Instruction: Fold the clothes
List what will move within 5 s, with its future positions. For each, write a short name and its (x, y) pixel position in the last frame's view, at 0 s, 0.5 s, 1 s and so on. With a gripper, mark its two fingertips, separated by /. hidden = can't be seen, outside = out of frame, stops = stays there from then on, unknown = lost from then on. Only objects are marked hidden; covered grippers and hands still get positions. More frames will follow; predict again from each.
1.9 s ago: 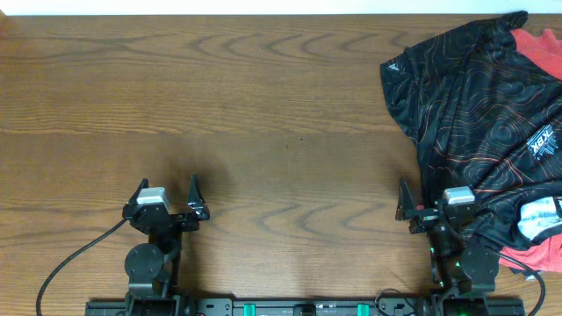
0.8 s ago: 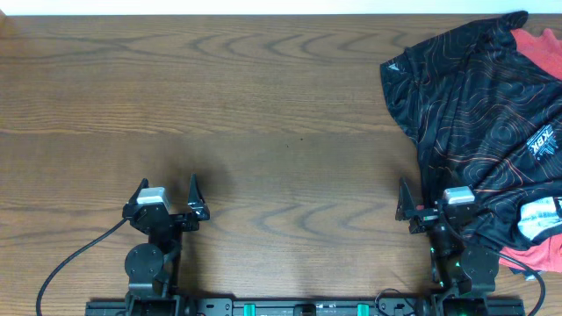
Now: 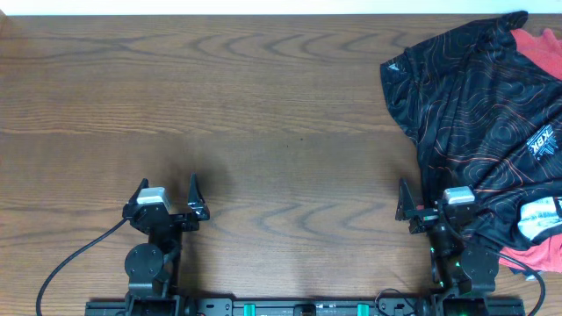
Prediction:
black patterned jersey: (492, 125) (492, 125) (491, 123) (485, 118) (480, 112) (462, 112) (393, 139) (369, 147) (357, 150) (344, 154) (276, 135)
robot's left gripper: (149, 179)/(195, 175) (153, 183)/(195, 176) (151, 176)/(195, 166) (170, 185)/(211, 176) (170, 184)/(211, 176) (171, 182)/(212, 173) (171, 179)/(212, 170) (173, 179)/(213, 168) (220, 197)/(251, 185) (230, 171)/(231, 171) (139, 137)/(165, 110)
robot's right gripper: (402, 179)/(450, 172) (415, 176)/(464, 177) (419, 170)/(468, 174) (426, 191)/(451, 194) (437, 200)/(437, 200) (400, 136)/(400, 136) (280, 150)/(282, 149) (315, 149)/(356, 137) (381, 154)/(426, 158) stops

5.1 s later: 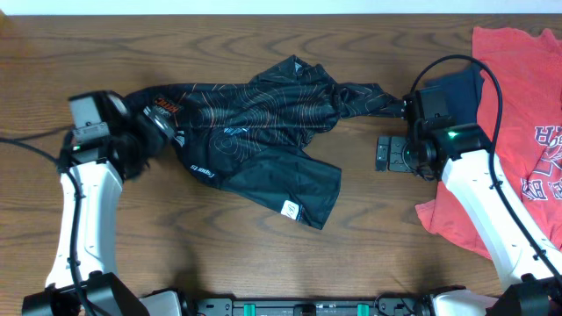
black patterned jersey: (262, 132) (255, 132) (255, 132) (252, 135) (247, 143) (242, 147) (243, 147) (243, 147) (243, 147) (243, 147) (253, 126)
robot's left gripper: (151, 161)/(179, 132) (215, 205)/(245, 181) (254, 189)/(278, 172) (251, 185)/(251, 184) (173, 213)/(174, 212) (162, 212)/(163, 212) (164, 214)/(164, 213) (163, 213)/(164, 212) (163, 213)/(164, 212) (163, 213)/(164, 212) (149, 168)/(150, 167)
robot's right gripper: (382, 156)/(427, 160) (382, 156)/(427, 160) (382, 156)/(427, 160) (382, 155)/(427, 159) (369, 151)/(411, 155) (357, 162)/(389, 171) (377, 148)/(401, 161) (379, 151)/(398, 162) (379, 157)/(400, 170) (389, 158)/(389, 158) (402, 116)/(402, 116)

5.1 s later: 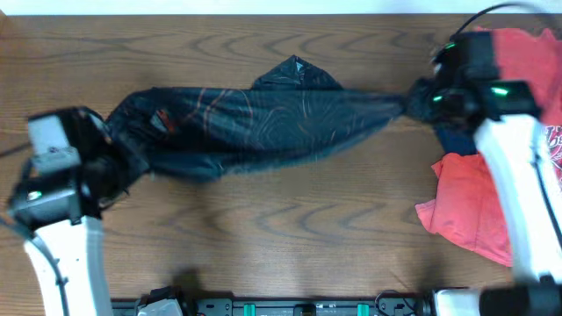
black patterned jersey: (255, 121) (268, 118) (277, 133) (279, 75) (263, 9) (283, 88) (292, 124) (288, 113) (290, 101) stops
robot's left gripper: (138, 153)/(139, 152) (75, 84)/(76, 83) (121, 60)/(122, 59) outside outside (164, 146)/(165, 145) (174, 214)/(174, 213) (170, 153)/(171, 152) (175, 113)/(175, 112) (165, 113)/(177, 103) (154, 152)/(183, 131)
robot's right gripper: (414, 100)/(414, 100) (492, 64)/(492, 64) (457, 48)/(457, 48) outside outside (459, 120)/(459, 120) (447, 178)/(447, 178) (437, 119)/(437, 119) (436, 93)/(436, 93) (420, 75)/(432, 79) (408, 107)/(431, 116)

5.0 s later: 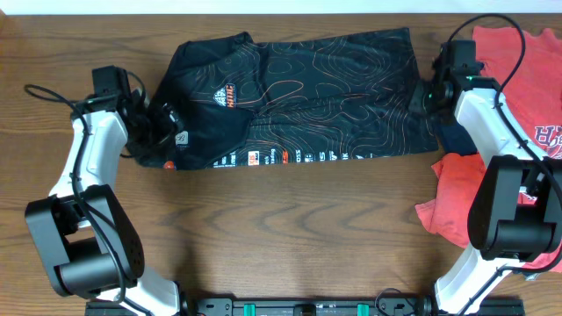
black patterned jersey: (290, 101) (290, 101) (290, 101) (290, 101) (290, 101) (290, 101) (290, 101) (290, 101) (290, 101) (285, 104) (271, 115)
robot's left gripper: (156, 150)/(184, 130) (146, 155)/(175, 135) (174, 147)/(194, 137) (185, 154)/(187, 153) (173, 127)/(179, 125) (131, 163)/(162, 145) (134, 168)/(163, 148) (145, 161)/(155, 154) (149, 168)/(163, 158) (158, 165)/(159, 164) (138, 190)/(139, 189)
robot's right gripper: (408, 105)/(430, 113) (406, 127)/(429, 134) (409, 129)/(430, 135) (410, 130)/(429, 136) (411, 130)/(429, 135) (411, 130)/(429, 135) (411, 130)/(429, 136) (412, 130)/(428, 135) (412, 132)/(428, 137) (411, 132)/(428, 137) (413, 154)/(425, 157)

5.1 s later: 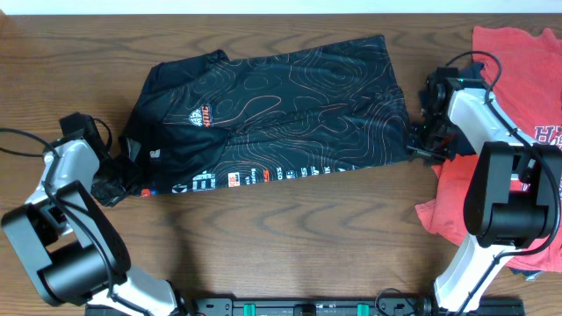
black patterned jersey: (268, 118) (268, 118) (268, 118) (268, 118) (272, 132) (271, 149) (270, 155) stops
robot's left gripper: (133, 191)/(133, 190) (131, 190)/(132, 189) (131, 190)/(132, 189) (131, 190)/(132, 189) (133, 200)/(133, 199) (123, 222)/(124, 222) (104, 202)/(124, 181) (133, 107)/(161, 96) (141, 95)/(169, 87) (159, 96)/(167, 94) (169, 98)/(175, 95)
robot's right gripper: (411, 162)/(423, 165) (400, 141)/(424, 148) (397, 146)/(420, 156) (408, 150)/(408, 150) (417, 180)/(417, 180) (419, 193)/(419, 193) (409, 172)/(425, 177) (408, 130)/(431, 136) (408, 133)/(431, 139) (399, 112)/(434, 121) (390, 51)/(426, 59)

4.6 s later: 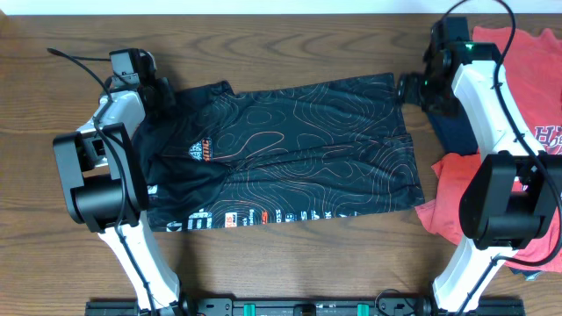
black patterned jersey: (270, 155) (270, 155) (270, 155) (271, 156) (272, 157) (272, 158) (273, 173) (274, 185) stops
robot's left gripper: (163, 96)/(168, 94) (169, 99)/(175, 95) (171, 101)/(177, 98) (171, 101)/(177, 98) (173, 103)/(174, 103) (155, 111)/(156, 110) (150, 157)/(151, 157) (151, 186)/(152, 186) (147, 202)/(148, 201) (139, 211)/(154, 198) (180, 160)/(197, 149)
robot's right gripper: (398, 99)/(432, 108) (383, 55)/(416, 63) (383, 69)/(393, 71) (384, 74)/(392, 76) (389, 80)/(389, 80) (411, 80)/(411, 80) (425, 130)/(425, 130) (434, 156)/(434, 156) (429, 178)/(431, 178) (420, 178)/(433, 180) (415, 172)/(431, 174)

